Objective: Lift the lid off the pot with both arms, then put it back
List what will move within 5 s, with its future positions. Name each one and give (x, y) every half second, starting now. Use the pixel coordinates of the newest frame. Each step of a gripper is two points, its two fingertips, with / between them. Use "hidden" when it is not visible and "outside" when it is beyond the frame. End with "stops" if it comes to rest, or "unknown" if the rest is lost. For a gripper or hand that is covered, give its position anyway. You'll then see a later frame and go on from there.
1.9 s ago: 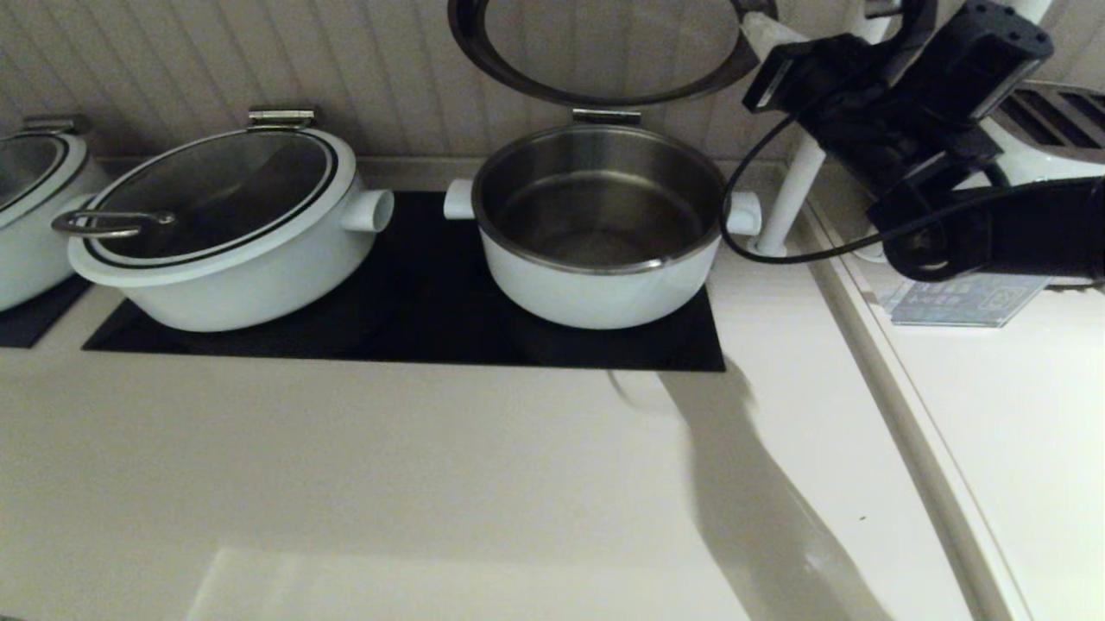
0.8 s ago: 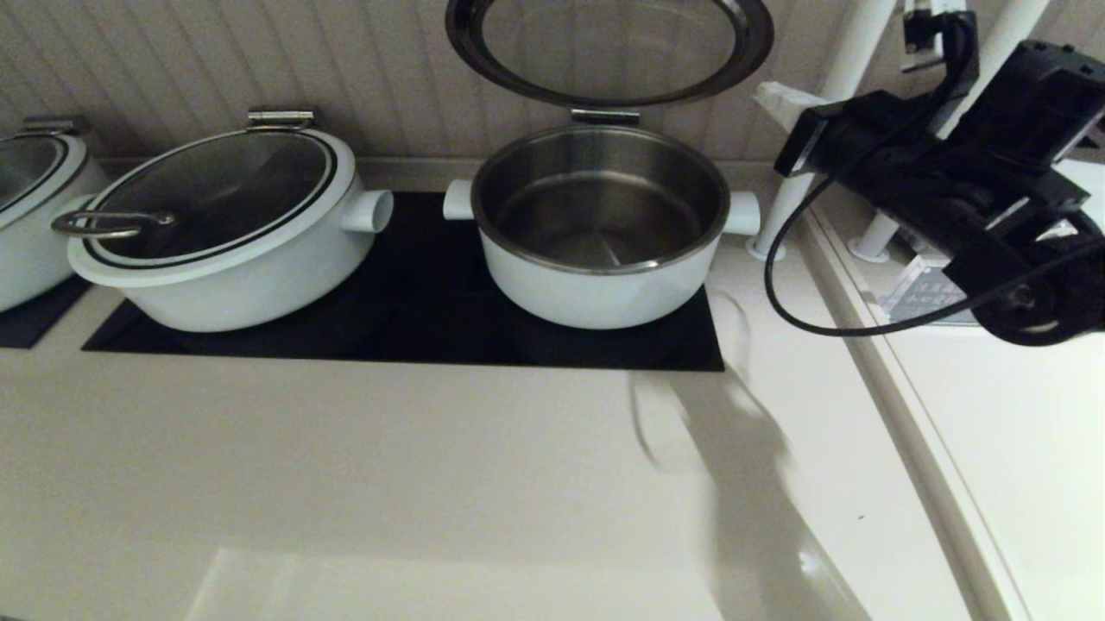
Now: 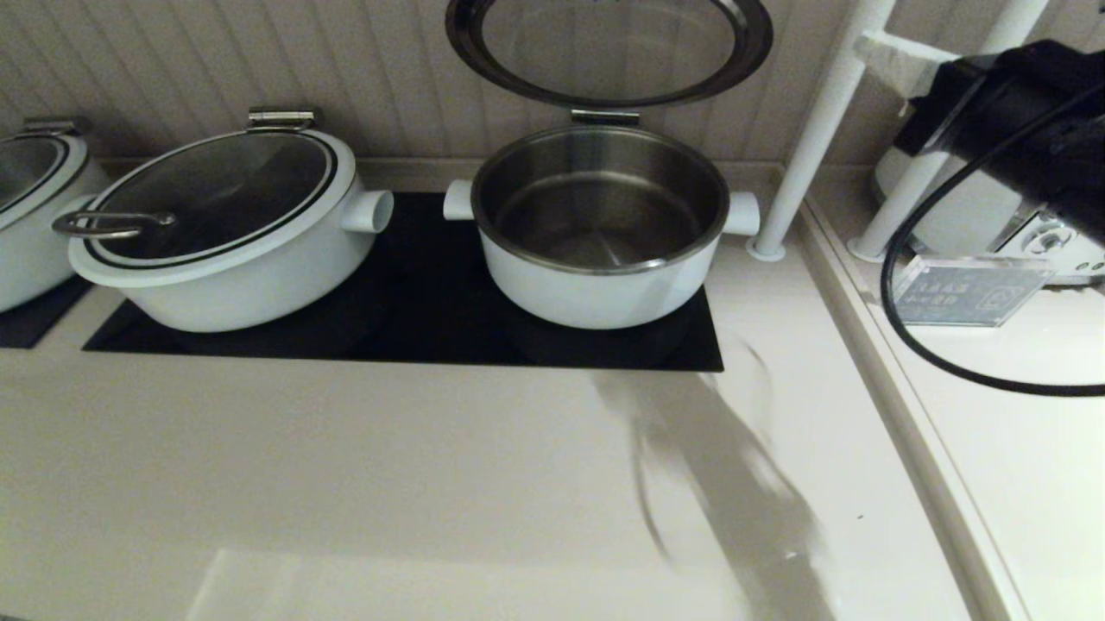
glass pot lid with white rim: (610, 24) (610, 24) (610, 24) (610, 24) (610, 24) (608, 27) (605, 49) (604, 61) (603, 82) (601, 116) (597, 139)
gripper: (858, 48)/(865, 33) outside outside outside outside outside (730, 0)/(739, 0) (729, 10)/(738, 3) (721, 45)/(729, 33) (710, 91)/(719, 79) (707, 130)/(715, 118)

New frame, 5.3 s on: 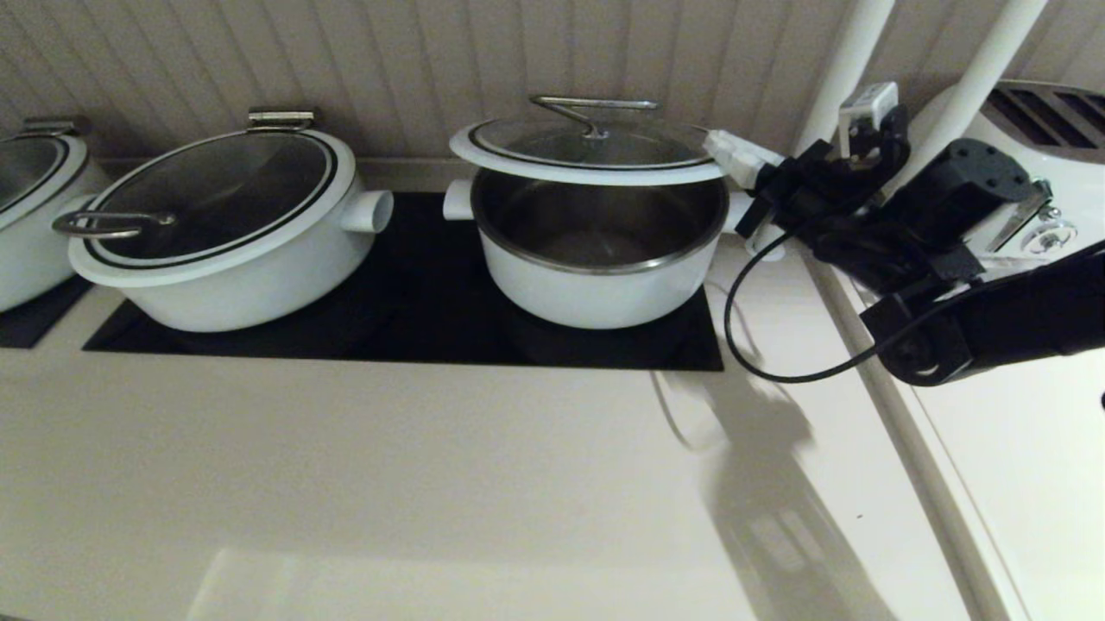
glass pot lid with white rim: (596, 148) (597, 171) (596, 195) stops
gripper: (704, 145)/(713, 133) (683, 178)/(692, 166) (674, 233)/(680, 221) (675, 238)/(682, 226) (735, 214)/(744, 200) (852, 285)/(859, 275) outside outside outside outside outside

